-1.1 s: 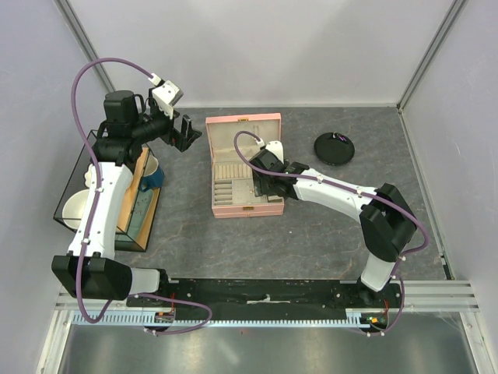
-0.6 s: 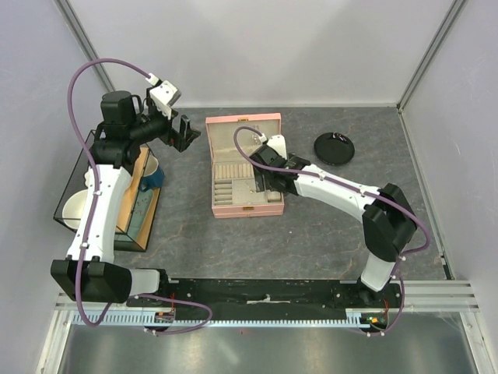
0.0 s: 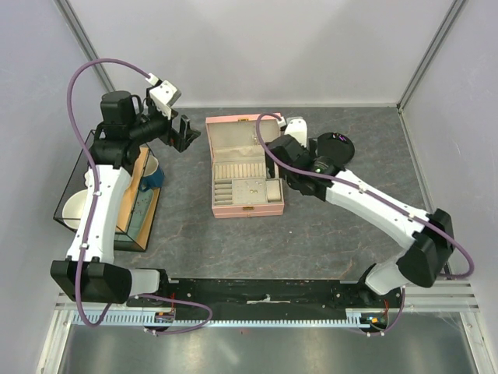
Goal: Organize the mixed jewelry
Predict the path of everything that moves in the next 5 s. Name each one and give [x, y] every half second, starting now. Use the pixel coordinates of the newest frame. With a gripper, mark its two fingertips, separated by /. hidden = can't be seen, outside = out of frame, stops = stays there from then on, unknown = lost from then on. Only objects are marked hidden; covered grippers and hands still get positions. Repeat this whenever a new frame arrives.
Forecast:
pink jewelry box: [246, 165] [246, 165] [246, 165] [247, 184] stops
robot's left gripper: [179, 114]/[200, 131] [194, 115]/[210, 128] [213, 123]/[224, 137] [216, 151]/[224, 170] [209, 161]/[219, 185] [218, 164]/[226, 187] [243, 168]/[256, 186] [237, 168]/[252, 188] [237, 170]/[253, 190] [239, 169]/[255, 189] [226, 172]/[242, 193]
robot's right gripper: [274, 165]/[303, 162] [285, 157]/[314, 154] [284, 164]/[312, 160] [283, 169]/[311, 164] [283, 175]/[311, 170] [285, 175]/[314, 171] [288, 183]/[316, 180] [292, 184]/[320, 181] [292, 187]/[320, 184] [292, 188]/[320, 185] [295, 179]/[323, 176]

